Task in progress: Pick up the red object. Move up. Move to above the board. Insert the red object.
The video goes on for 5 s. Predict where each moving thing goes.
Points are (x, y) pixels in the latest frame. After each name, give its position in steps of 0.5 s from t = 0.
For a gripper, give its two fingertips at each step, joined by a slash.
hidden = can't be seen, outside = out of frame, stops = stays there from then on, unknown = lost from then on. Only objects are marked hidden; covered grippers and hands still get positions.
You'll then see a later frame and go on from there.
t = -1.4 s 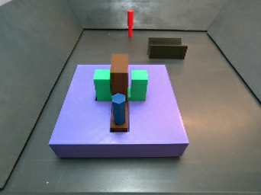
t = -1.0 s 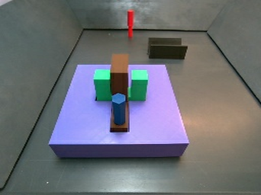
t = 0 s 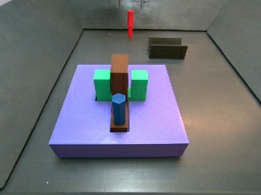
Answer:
gripper: (140, 8)/(119, 6) (141, 12)/(120, 10) (141, 15)/(120, 14) (140, 19)/(119, 17) (133, 19)/(124, 18) (133, 19)/(124, 18) (133, 16)/(123, 16) (134, 5)/(124, 5) outside outside outside

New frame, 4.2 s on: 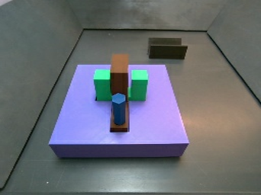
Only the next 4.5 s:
red peg: hidden hidden hidden hidden hidden (123, 6) (122, 23) (125, 40) (122, 51) (122, 56)
gripper: outside outside outside outside outside outside (130, 13)/(111, 13) (134, 32)/(116, 32) (130, 43)/(113, 43) (129, 53)/(113, 53)

